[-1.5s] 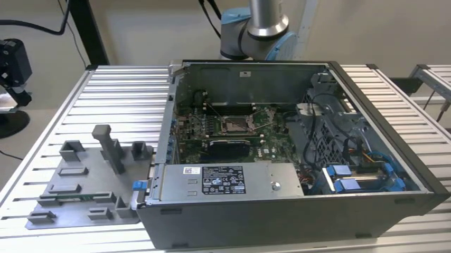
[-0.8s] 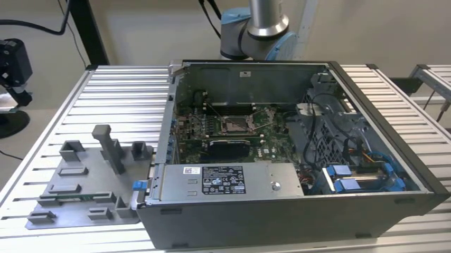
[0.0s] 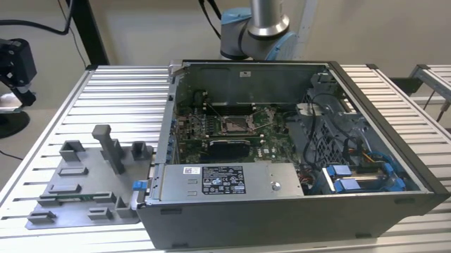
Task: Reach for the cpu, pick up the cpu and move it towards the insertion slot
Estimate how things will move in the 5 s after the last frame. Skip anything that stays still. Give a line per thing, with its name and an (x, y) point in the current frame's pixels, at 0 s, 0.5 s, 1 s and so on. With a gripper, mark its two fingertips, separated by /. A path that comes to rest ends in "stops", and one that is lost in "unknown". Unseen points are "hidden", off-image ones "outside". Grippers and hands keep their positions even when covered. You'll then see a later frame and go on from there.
square silver cpu chip: (7, 103) (12, 103) (17, 103) (22, 103) (27, 103) (31, 103) (36, 103) (41, 102) (45, 102) (50, 102) (54, 102)
gripper: (14, 103)/(14, 103) (19, 103)/(19, 103) (25, 103)/(25, 103) (30, 103)/(30, 103) (34, 102)/(34, 102) (38, 102)/(38, 102) (42, 102)/(42, 102) (47, 102)/(47, 102) (52, 102)/(52, 102) (56, 102)/(56, 102) (61, 102)/(61, 102)

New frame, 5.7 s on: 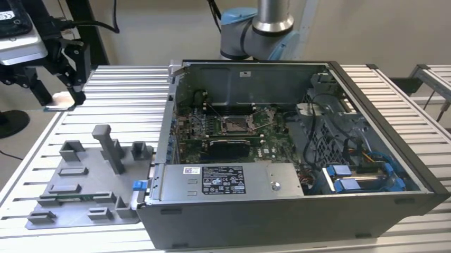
square silver cpu chip: (61, 102) (65, 101) (70, 101) (75, 101) (77, 101) (81, 101) (84, 101) (87, 101) (89, 101) (93, 101) (96, 100)
gripper: (67, 102)/(67, 102) (71, 102)/(71, 102) (76, 102)/(76, 102) (79, 102)/(79, 102) (83, 102)/(83, 102) (86, 102)/(86, 102) (89, 102)/(89, 102) (92, 102)/(92, 102) (95, 101)/(95, 101) (98, 101)/(98, 101) (101, 101)/(101, 101)

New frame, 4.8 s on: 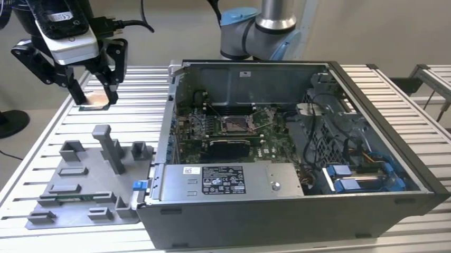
square silver cpu chip: (95, 100) (98, 100) (101, 100) (104, 100) (107, 100) (110, 100) (113, 100) (116, 100) (119, 100) (122, 100) (125, 100)
gripper: (100, 101)/(100, 101) (103, 101)/(103, 101) (106, 101)/(106, 101) (109, 101)/(109, 101) (111, 101)/(111, 101) (114, 101)/(114, 101) (117, 101)/(117, 101) (120, 101)/(120, 101) (123, 101)/(123, 101) (126, 101)/(126, 101) (129, 101)/(129, 101)

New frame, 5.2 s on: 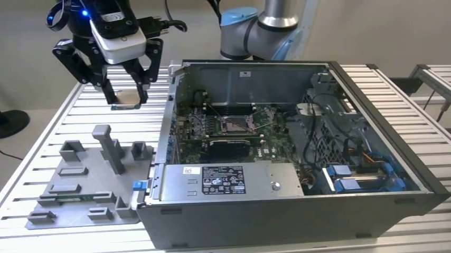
square silver cpu chip: (126, 100) (129, 100) (133, 100) (136, 100) (140, 99) (143, 99) (147, 99) (148, 99) (150, 99) (151, 99) (154, 99)
gripper: (130, 101)/(130, 101) (133, 101)/(133, 101) (136, 101)/(136, 101) (140, 101)/(140, 101) (143, 101)/(143, 101) (146, 101)/(146, 101) (149, 100)/(149, 100) (152, 100)/(152, 100) (154, 100)/(154, 100) stops

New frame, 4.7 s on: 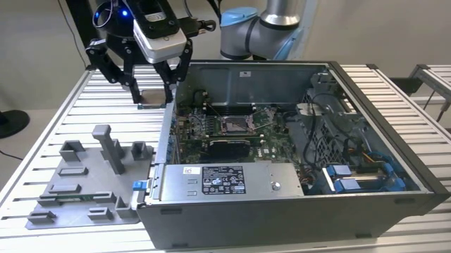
square silver cpu chip: (152, 99) (155, 99) (158, 99) (161, 98) (164, 98) (168, 98) (171, 98) (175, 98) (179, 98) stops
gripper: (155, 100)/(155, 100) (157, 100)/(157, 100) (160, 100)/(160, 100) (163, 100)/(163, 100) (166, 100)/(166, 100) (169, 100)/(169, 100) (172, 100)/(172, 100) (175, 100)/(175, 100) (179, 100)/(179, 100) stops

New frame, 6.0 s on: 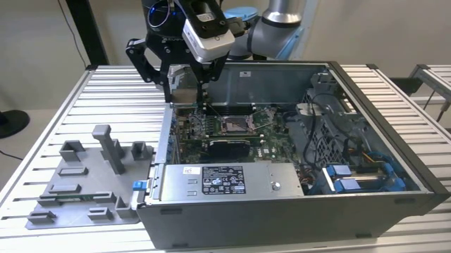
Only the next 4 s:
square silver cpu chip: (185, 98) (197, 98) (208, 97) (218, 97) (227, 96) (237, 95) (246, 94) (250, 92) (252, 91)
gripper: (184, 100)/(184, 100) (194, 100)/(194, 100) (207, 99)/(207, 99) (220, 98)/(220, 98) (230, 98)/(230, 98) (239, 97)/(239, 97) (245, 96)/(245, 96) (249, 95)/(249, 95) (250, 93)/(250, 93)

